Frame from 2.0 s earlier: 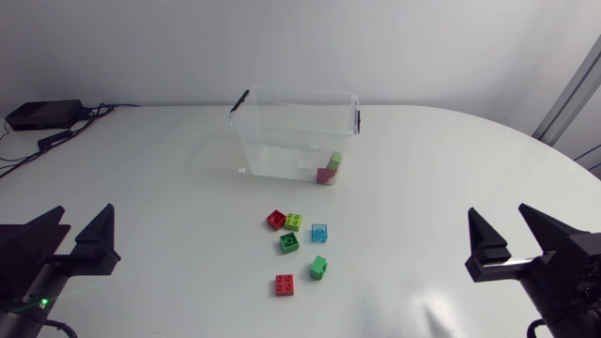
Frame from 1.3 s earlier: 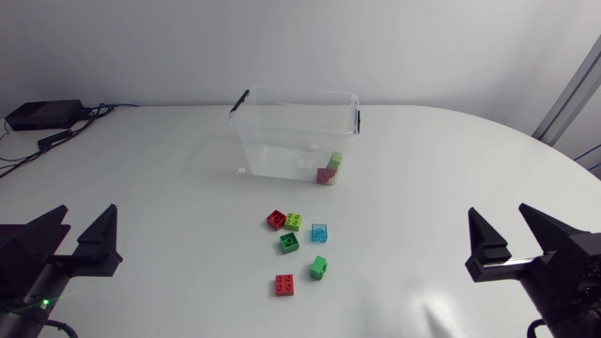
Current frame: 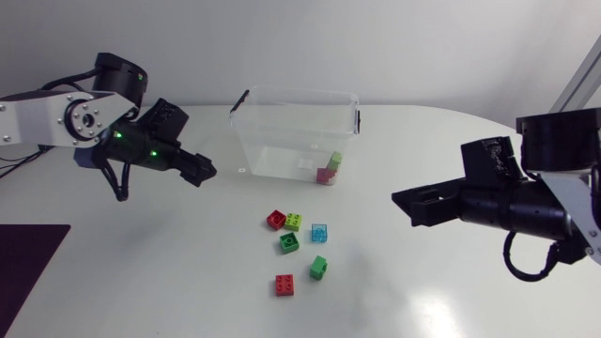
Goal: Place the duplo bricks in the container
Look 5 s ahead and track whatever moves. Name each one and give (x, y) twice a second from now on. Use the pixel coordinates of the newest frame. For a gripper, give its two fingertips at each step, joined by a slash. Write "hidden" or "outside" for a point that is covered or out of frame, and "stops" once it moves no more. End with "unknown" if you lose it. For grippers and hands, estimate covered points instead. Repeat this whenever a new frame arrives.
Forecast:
red duplo brick: (276, 220) (276, 220) (276, 220) (274, 212) (270, 194) (266, 176) (268, 132) (270, 94) (268, 147) (283, 152) (283, 152)
translucent blue duplo brick: (319, 233) (319, 233) (319, 233) (319, 233) (319, 233) (319, 233) (319, 233) (319, 233) (320, 231) (327, 213) (337, 149)
robot's left gripper: (192, 167)/(218, 182) (241, 193)/(247, 224) (262, 200)/(256, 230) (278, 205)/(265, 232) (276, 231)/(265, 246) (267, 210)/(262, 219) (275, 118)/(278, 128) (267, 92)/(274, 99) (251, 86)/(273, 104) (248, 72)/(276, 95) (256, 160)/(271, 197)
robot's right gripper: (390, 198)/(429, 191) (359, 242)/(386, 219) (345, 255)/(362, 225) (335, 252)/(349, 222) (334, 253)/(348, 224) (326, 247)/(339, 219) (319, 242)/(331, 213) (318, 244)/(326, 215) (318, 249)/(323, 225) (331, 227)/(334, 216) (339, 168)/(344, 158)

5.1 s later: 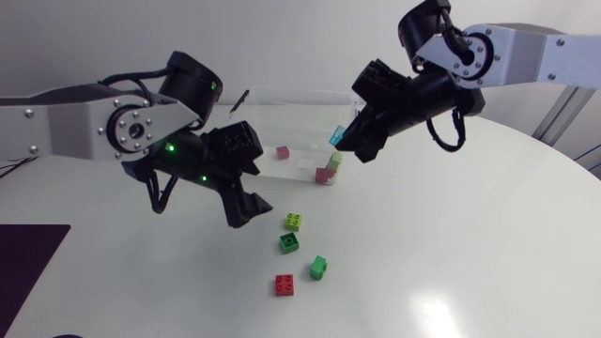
translucent blue duplo brick: (339, 136) (334, 121) (332, 125) (306, 155) (301, 161) stops
red duplo brick: (285, 284) (285, 284) (285, 284) (285, 284) (285, 284) (284, 286) (263, 224) (265, 144) (274, 105) (275, 114) (266, 151)
green duplo brick: (318, 268) (318, 268) (318, 268) (318, 268) (318, 268) (318, 268) (318, 268) (318, 268) (318, 268) hidden (354, 199)
robot's left gripper: (258, 179)/(270, 218) (265, 227)/(269, 272) (273, 252)/(274, 299) (282, 267)/(279, 314) (282, 279)/(279, 319) (283, 287)/(282, 304) (264, 230)/(266, 244) (262, 140)/(267, 152) (274, 112)/(280, 122) (273, 109)/(279, 117) (264, 85)/(283, 108)
robot's right gripper: (337, 151)/(344, 141) (332, 128)/(339, 121) (329, 118)/(345, 106) (361, 110)/(386, 90) (365, 177)/(387, 151) (339, 240)/(355, 205) (318, 268)/(333, 230) (315, 285)/(330, 249) (311, 290)/(324, 258) (313, 281)/(319, 267) (332, 241)/(340, 229)

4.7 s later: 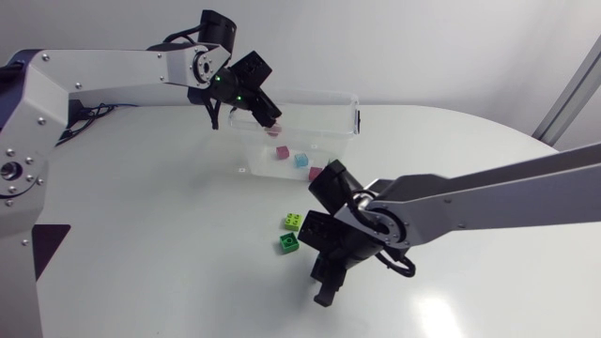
red duplo brick: (273, 129) (262, 166) hidden hidden hidden hidden hidden hidden hidden hidden hidden
green duplo brick: hidden (354, 199) hidden hidden (343, 125) (317, 141) (291, 158) hidden hidden hidden hidden
dark green duplo brick: (289, 243) (289, 243) (289, 243) (289, 243) (289, 243) (289, 243) (289, 243) (287, 246) (284, 251) (280, 225) (274, 153)
robot's left gripper: (270, 107)/(282, 121) (255, 76)/(277, 102) (268, 177)/(281, 211) (282, 197)/(295, 233) (282, 208)/(298, 241) (280, 215)/(293, 250) (281, 225)/(291, 260) (286, 236)/(294, 267) (287, 255)/(290, 270) (269, 222)/(272, 235) (267, 104)/(274, 115)
robot's right gripper: (316, 277)/(321, 264) (342, 214)/(350, 203) (344, 142)/(354, 134) (343, 121)/(353, 114) (338, 115)/(360, 103) (336, 122)/(365, 105) (342, 129)/(372, 109) (348, 132)/(380, 111) (351, 139)/(382, 117) (343, 167)/(372, 139) (311, 216)/(332, 181)

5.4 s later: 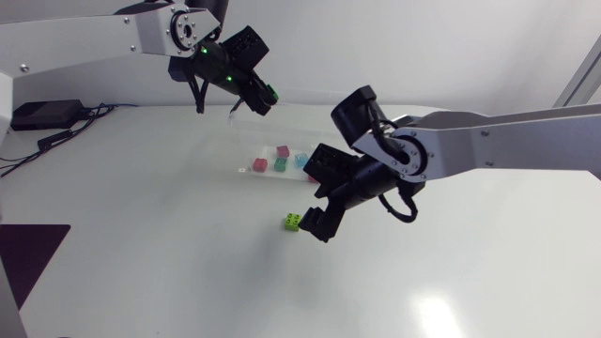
red duplo brick: (283, 152) (283, 152) (298, 150) hidden hidden hidden hidden (298, 150) stops
dark green duplo brick: (269, 95) (270, 116) (285, 148) stops
lime green duplo brick: (293, 222) (293, 222) (293, 222) (293, 222) (293, 223) (294, 214) (297, 189) (310, 130) (316, 113) (319, 147) (317, 161)
robot's left gripper: (269, 100)/(275, 108) (267, 95)/(279, 110) (249, 81)/(270, 105) (196, 70)/(225, 97) (158, 83)/(191, 111) (152, 93)/(185, 121) (132, 102)/(169, 131) (101, 134)/(146, 159) (87, 170)/(136, 194) (69, 180)/(123, 203) (58, 189)/(115, 207)
robot's right gripper: (299, 230)/(318, 197) (291, 231)/(308, 202) (290, 237)/(304, 208) (290, 234)/(301, 209) (292, 237)/(300, 215) (295, 232)/(299, 222) (298, 197)/(303, 185) (312, 132)/(320, 123) (316, 116)/(325, 109) (314, 112)/(338, 97) (354, 90)/(394, 71)

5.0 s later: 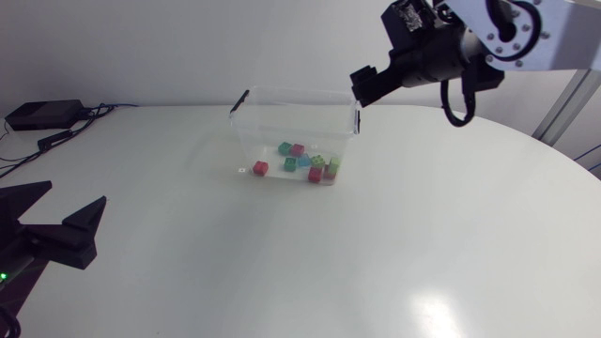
robot's left gripper: (58, 189)/(115, 207) (52, 189)/(111, 205) (49, 194)/(110, 209) (47, 196)/(110, 209) (56, 199)/(116, 212) (63, 202)/(122, 214) (68, 199)/(126, 211) (74, 201)/(130, 211) (76, 202)/(130, 211) (70, 205)/(126, 212) (72, 207)/(127, 212)
robot's right gripper: (354, 90)/(394, 71) (409, 113)/(463, 95) (475, 133)/(545, 115) (524, 167)/outside (543, 192)/outside (538, 203)/outside (534, 201)/outside (525, 201)/(599, 204) (509, 205)/(580, 204) (520, 206)/(593, 208) (498, 204)/(563, 205)

